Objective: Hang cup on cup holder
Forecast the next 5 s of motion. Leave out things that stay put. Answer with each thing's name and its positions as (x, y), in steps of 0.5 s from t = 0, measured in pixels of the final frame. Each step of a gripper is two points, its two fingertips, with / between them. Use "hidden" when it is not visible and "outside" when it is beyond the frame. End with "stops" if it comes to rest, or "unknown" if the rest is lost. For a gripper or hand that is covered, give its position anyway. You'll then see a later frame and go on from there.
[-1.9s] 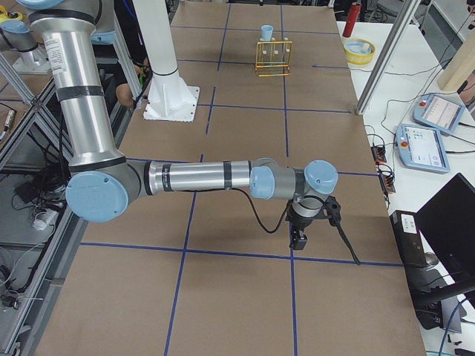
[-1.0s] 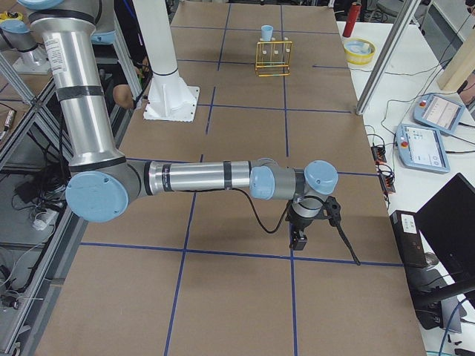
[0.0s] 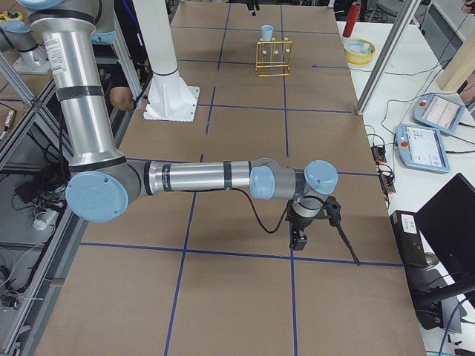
robot's left gripper: (257, 14)/(253, 19) (249, 16)/(247, 20) (248, 19)/(248, 23) (249, 21)/(249, 27) (251, 22)/(251, 29) (253, 23)/(252, 30) (255, 25)/(254, 33) (257, 30)/(257, 36) (261, 31)/(262, 38) (263, 32)/(264, 40) (265, 33)/(266, 41)

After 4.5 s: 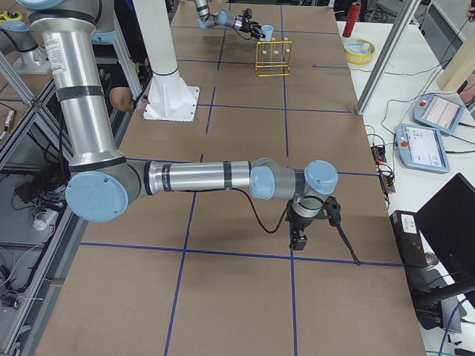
light blue cup: (267, 33) (267, 33) (267, 33) (269, 31) (273, 28) (277, 25) (277, 21) (276, 18) (274, 16) (270, 18) (269, 19)
robot's left gripper: (263, 32)/(264, 40) (265, 33)/(266, 41) (266, 34)/(267, 41) (269, 34)/(270, 39) (276, 30)/(276, 36) (279, 25)/(277, 34) (280, 16)/(278, 27) (280, 13)/(278, 24) (278, 15)/(276, 26) (272, 14)/(270, 25) (270, 17)/(268, 25)

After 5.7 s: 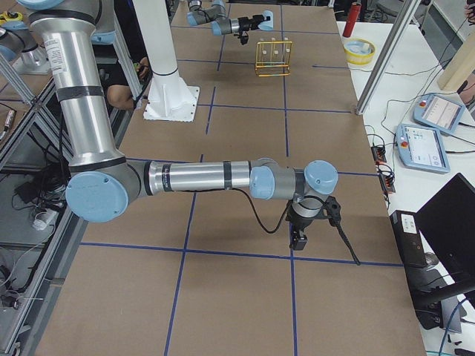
light blue cup: (266, 21) (266, 23) (266, 25) (265, 28) (265, 30) (264, 30) (263, 29) (262, 31) (262, 34) (262, 39) (262, 44)
robot's left gripper: (269, 21)/(267, 26) (269, 24)/(267, 25) (269, 28)/(266, 28) (268, 32)/(266, 31) (267, 34)/(265, 32) (266, 34)/(264, 33) (265, 33)/(263, 31) (264, 35)/(262, 32) (263, 38)/(261, 35) stops

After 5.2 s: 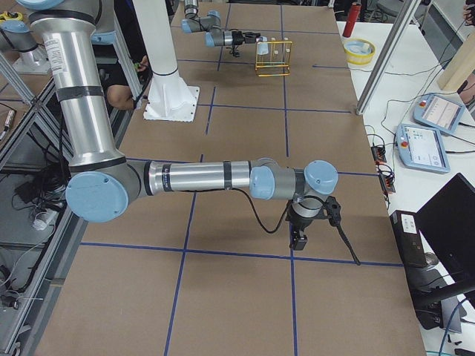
robot's left gripper: (261, 41)/(259, 37) (261, 37)/(259, 34) (261, 20)/(259, 19) (264, 5)/(261, 15) (264, 2)/(262, 18) (261, 13)/(260, 27) (264, 18)/(260, 29) (263, 21)/(257, 27) (260, 18)/(256, 22) (264, 6)/(261, 11) (266, 0)/(263, 7)

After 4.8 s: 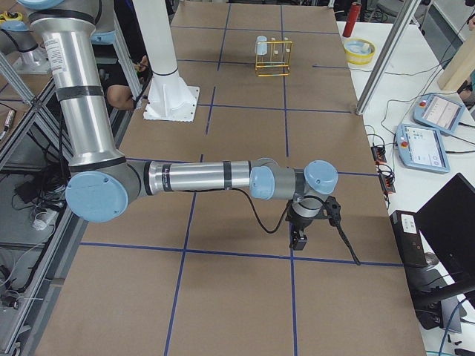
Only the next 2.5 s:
robot's left gripper: (266, 2)/(262, 7) outside/(263, 6) outside/(265, 0) outside/(265, 0) outside/(265, 1) outside/(268, 0)

